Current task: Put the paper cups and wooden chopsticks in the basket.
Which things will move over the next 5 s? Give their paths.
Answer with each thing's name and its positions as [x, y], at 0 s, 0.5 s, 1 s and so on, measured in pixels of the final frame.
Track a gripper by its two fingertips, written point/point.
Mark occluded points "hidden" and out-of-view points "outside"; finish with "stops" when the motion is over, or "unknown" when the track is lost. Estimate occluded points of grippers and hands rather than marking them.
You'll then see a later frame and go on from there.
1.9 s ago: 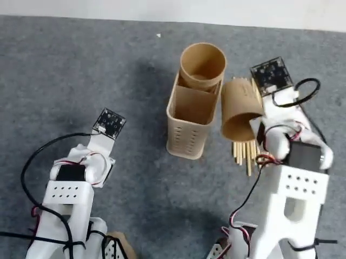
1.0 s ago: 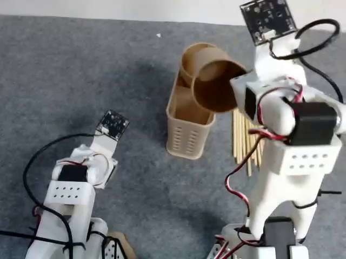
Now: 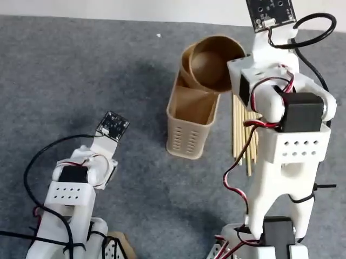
brown paper cup: [216, 65] [212, 63] [208, 60] [204, 62] [204, 67] stops
wooden chopstick: [303, 132] [303, 132] [303, 132] [303, 132] [303, 132] [303, 132] [303, 132] [303, 132] [295, 132] [306, 91] [281, 60]
wooden chopstick: [289, 131] [289, 131] [289, 131] [289, 131] [289, 131] [289, 131] [289, 131] [289, 131] [289, 131] [302, 90] [278, 59]
right gripper: [234, 67]/[240, 66] [228, 67]/[234, 65] [222, 66]/[228, 64] [217, 68]/[226, 66] [215, 70]/[248, 62] [264, 88]/[297, 86] [279, 109]/[307, 109] [284, 129]/[305, 128] [288, 132]/[298, 132] [299, 98]/[306, 98] [272, 67]/[283, 67]

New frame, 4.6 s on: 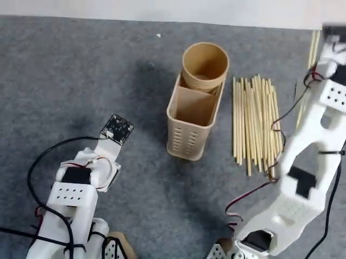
wooden chopstick: [309, 81] [274, 54] [237, 39] [208, 61] [204, 91] [202, 109] stops
wooden chopstick: [305, 80] [271, 54] [234, 39] [206, 64] [202, 103] [200, 126] stops
right gripper: [302, 89]/[309, 90] [265, 61]/[277, 61] [226, 48]/[241, 47] [213, 69]/[229, 69] [244, 81]/[270, 82] [267, 105]/[295, 104] [272, 133]/[293, 131] [273, 137]/[290, 136] [275, 137]/[291, 135] [274, 135]/[289, 133] [274, 134]/[287, 131]

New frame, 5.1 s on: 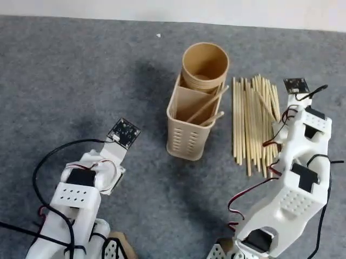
wooden chopstick: [281, 126] [281, 125] [281, 124] [282, 124] [284, 124] [288, 124] [290, 124] [293, 125] [299, 127] [304, 128] [307, 129]
wooden chopstick: [276, 121] [272, 114] [275, 111] [283, 111] [288, 111] [290, 110] [291, 109] [291, 109] [290, 111] stops
wooden chopstick: [271, 122] [272, 120] [273, 120] [275, 120] [277, 120] [279, 119] [280, 119] [282, 119] stops
wooden chopstick: [267, 121] [267, 119] [268, 119] [269, 119] [272, 119] [276, 118] stops
wooden chopstick: [263, 117] [263, 117] [264, 116] [266, 116] [269, 117] [273, 117] stops
wooden chopstick: [265, 124] [265, 123] [266, 123] [267, 123] [269, 122] [273, 121] [274, 120] [276, 120] [273, 122] [270, 122] [270, 122]
right gripper: [274, 133]/[287, 131] [268, 122]/[282, 119] [267, 120]/[281, 117] [268, 125]/[283, 123] [270, 128]/[284, 125] [273, 125]/[287, 123] [276, 120]/[291, 118] [278, 121]/[295, 120] [280, 122]/[300, 122] [280, 122]/[304, 122] [281, 122]/[306, 123]

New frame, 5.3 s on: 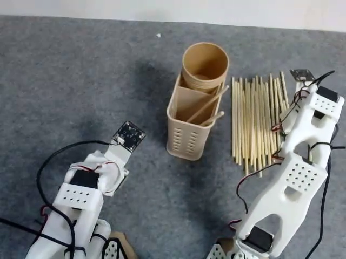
wooden chopstick: [201, 125] [201, 125] [201, 125] [201, 125] [201, 125] [201, 125] [201, 125] [201, 124] [201, 123] [201, 118] [201, 118]
wooden chopstick: [289, 113] [284, 114] [301, 92] [288, 83] [275, 74] [262, 66] [245, 63] [229, 60] [214, 66] [203, 107] [202, 106]
wooden chopstick: [284, 119] [282, 115] [299, 101] [288, 79] [276, 56] [265, 33] [241, 49] [217, 65] [198, 78] stops
right gripper: [281, 122]/[307, 123] [282, 121]/[289, 120] [295, 101]/[302, 100] [283, 82]/[292, 82] [272, 63]/[283, 63] [260, 44]/[273, 45] [241, 50]/[256, 49] [223, 55]/[239, 53] [208, 61]/[229, 57] [212, 67]/[244, 60] [185, 90]/[215, 79]

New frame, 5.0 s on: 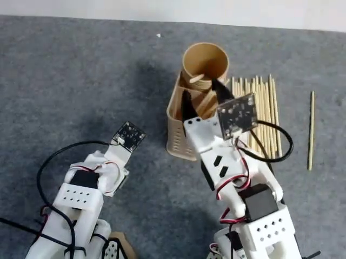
brown paper cup: [205, 68] [202, 67] [183, 63] [186, 63] stops
stack of brown paper cups: [204, 72] [201, 71] [182, 67] [185, 67] stops
beige plastic basket: [194, 112] [191, 112] [184, 109] stops
wooden chopstick: [202, 109] [200, 108] [193, 102] stops
wooden chopstick: [201, 118] [200, 115] [194, 109] [196, 107] stops
wooden chopstick: [202, 106] [200, 105] [190, 100] stops
wooden chopstick: [197, 79] [191, 80] [185, 74] [200, 70] [197, 109] [194, 120] stops
right gripper: [185, 90]/[215, 79] [179, 77]/[191, 76] [185, 75]/[192, 72] [201, 69]/[210, 66] [198, 95]/[215, 90] [223, 94]/[265, 80] [285, 106]/[314, 106] [268, 120]/[291, 118] [267, 122]/[289, 119] [268, 120]/[289, 118] [270, 119]/[288, 116]

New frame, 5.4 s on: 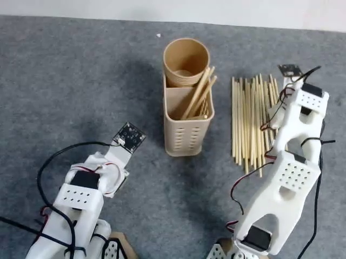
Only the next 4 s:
wooden chopstick: [281, 118] [284, 116] [289, 93] [276, 79] [264, 65] [249, 58] [221, 79] [194, 99] [178, 113]
wooden chopstick: [278, 115] [281, 115] [287, 89] [274, 76] [261, 62] [246, 56] [224, 80] [201, 104] [188, 118]
wooden chopstick: [276, 122] [281, 119] [290, 100] [274, 84] [257, 68] [242, 62] [229, 94] [216, 126] [209, 145]
right gripper: [271, 118]/[288, 115] [278, 117]/[286, 115] [284, 98]/[292, 97] [270, 87]/[279, 86] [256, 76]/[266, 75] [241, 68]/[255, 68] [225, 72]/[247, 71] [209, 76]/[238, 75] [244, 74]/[283, 73]

